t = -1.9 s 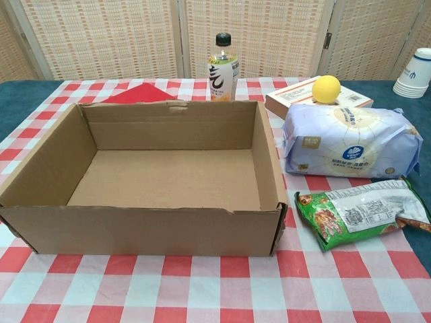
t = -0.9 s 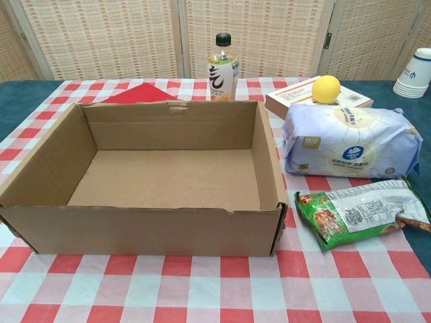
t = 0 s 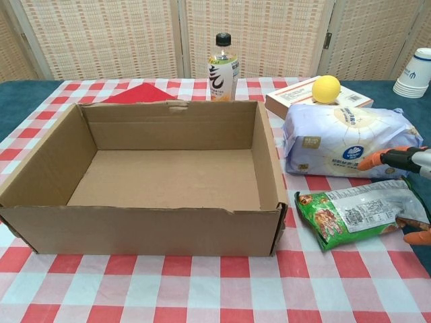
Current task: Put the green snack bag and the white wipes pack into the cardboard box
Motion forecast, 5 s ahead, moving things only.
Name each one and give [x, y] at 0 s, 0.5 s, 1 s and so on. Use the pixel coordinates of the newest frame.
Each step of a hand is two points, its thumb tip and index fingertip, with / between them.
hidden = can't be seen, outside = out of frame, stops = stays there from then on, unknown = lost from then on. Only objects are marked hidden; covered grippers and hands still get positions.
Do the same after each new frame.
green snack bag: [362, 213] [362, 213] [363, 213] [367, 216] [375, 215] [382, 198] [374, 106] [266, 103] [178, 100] [153, 126] [155, 180]
five-fingered robot hand: [404, 239]/[358, 168] [392, 240]/[352, 178] [386, 240]/[353, 187] [381, 239]/[358, 198] [382, 231]/[374, 205] [388, 214]/[390, 192] [381, 125]/[386, 96] [273, 116]/[273, 91] [185, 112]/[182, 89] [159, 124]/[149, 93] [187, 127]/[150, 50]

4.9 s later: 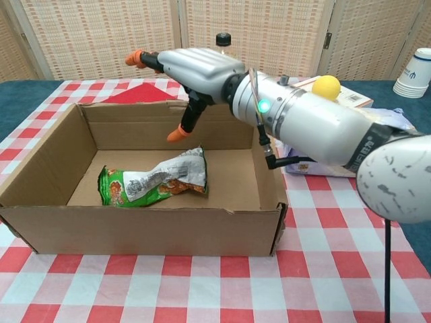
white and lavender wipes pack: [352, 142] [352, 142] [352, 142] [352, 142] [352, 142] [352, 142] [352, 142] [352, 143] [357, 131] [360, 73] [261, 53]
five-fingered robot hand: [168, 139]/[126, 62] [263, 76]/[246, 1] [372, 74]/[362, 1] [385, 122]/[350, 54] [385, 144]/[345, 80] [374, 151]/[337, 90] [364, 157]/[330, 99] [357, 158]/[333, 105] [359, 146]/[341, 93] [366, 90]/[349, 27] [272, 72]/[252, 10]

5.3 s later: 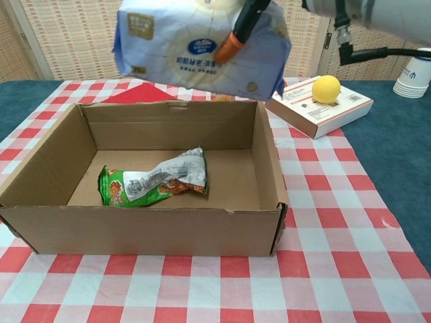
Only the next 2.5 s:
white and lavender wipes pack: [201, 42] [170, 76] [185, 120] [190, 160] stops
five-fingered robot hand: [216, 61]/[193, 0] [187, 97]/[160, 17] [202, 136]/[166, 69] [246, 106]/[215, 31] [299, 76]/[286, 3] outside

